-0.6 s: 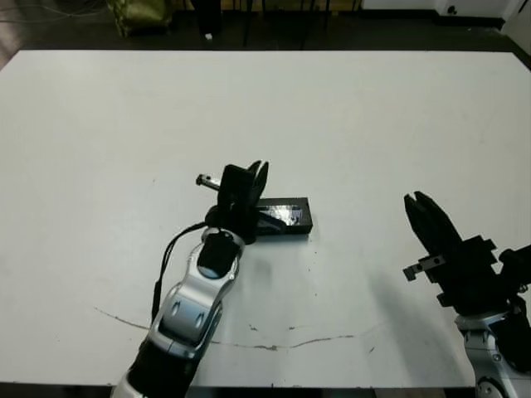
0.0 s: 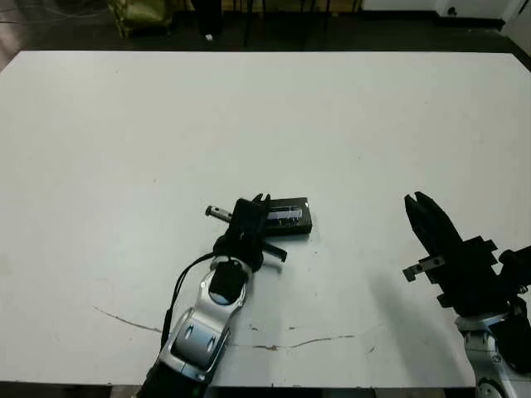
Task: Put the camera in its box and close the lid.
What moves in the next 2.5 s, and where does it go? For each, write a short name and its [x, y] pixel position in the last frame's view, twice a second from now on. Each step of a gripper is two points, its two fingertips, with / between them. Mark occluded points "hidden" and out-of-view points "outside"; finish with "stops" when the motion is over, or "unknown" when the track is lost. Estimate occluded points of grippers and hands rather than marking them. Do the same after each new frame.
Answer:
left gripper: [261, 194]/[269, 195] [261, 194]/[269, 195] [264, 192]/[272, 194] [249, 181]/[256, 183] [221, 164]/[229, 165] [194, 146]/[201, 147]

